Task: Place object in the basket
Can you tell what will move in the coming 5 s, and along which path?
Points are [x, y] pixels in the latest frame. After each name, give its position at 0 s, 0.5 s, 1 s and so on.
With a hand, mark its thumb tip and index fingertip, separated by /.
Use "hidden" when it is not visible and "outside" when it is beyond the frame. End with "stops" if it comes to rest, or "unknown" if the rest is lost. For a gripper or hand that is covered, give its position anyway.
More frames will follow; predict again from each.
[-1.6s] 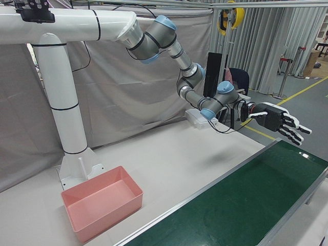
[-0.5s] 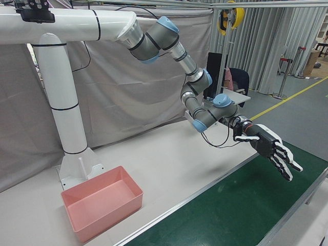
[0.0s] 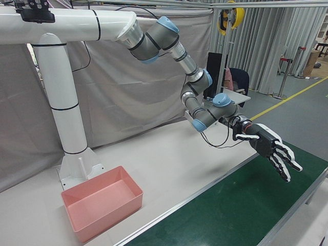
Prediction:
five-fingered robot hand: [236, 136]/[293, 160] [238, 147]/[295, 160] [238, 153]/[295, 161] [236, 147]/[292, 162] [236, 145]/[291, 162] stops

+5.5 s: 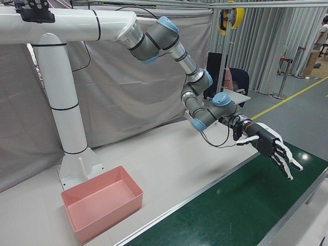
yellow banana bunch: hidden hidden hidden hidden hidden hidden hidden hidden hidden [150, 245] [158, 245]
five-fingered robot hand: [237, 143]/[291, 161] [236, 144]/[290, 162] [236, 146]/[289, 164] [236, 148]/[288, 166] [235, 150]/[286, 169] [234, 152]/[285, 172] [233, 154]/[284, 174] [232, 156]/[283, 176] [233, 156]/[284, 177] stops

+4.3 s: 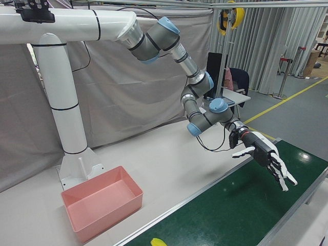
yellow banana bunch: [148, 245] [155, 245] [162, 245] [169, 245] [176, 245] [183, 244] [188, 240] [193, 235] [196, 232] [200, 230] [201, 226]
five-fingered robot hand: [233, 156]/[285, 177] [233, 156]/[286, 177] [233, 157]/[287, 176] [233, 157]/[288, 176] [225, 164]/[284, 183] [215, 172]/[273, 193] [199, 183]/[249, 206] [182, 194]/[226, 218] [181, 206]/[227, 231] [182, 218]/[233, 245] [189, 217]/[225, 241]

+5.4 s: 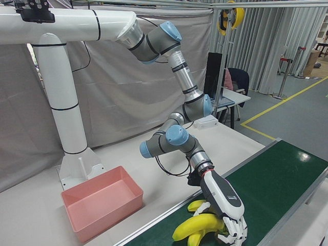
yellow banana bunch: [202, 223] [191, 210] [179, 197] [162, 186] [130, 182] [102, 178] [105, 184] [106, 190] [103, 199] [101, 202] [101, 202]
five-fingered robot hand: [194, 215]/[218, 236] [184, 200]/[206, 224] [174, 184]/[194, 212] [157, 172]/[173, 202] [124, 169]/[131, 197] [94, 167]/[92, 193] [94, 167]/[92, 192] [94, 164]/[93, 191] [97, 153]/[95, 190] [105, 141]/[107, 178] [115, 130]/[123, 160]

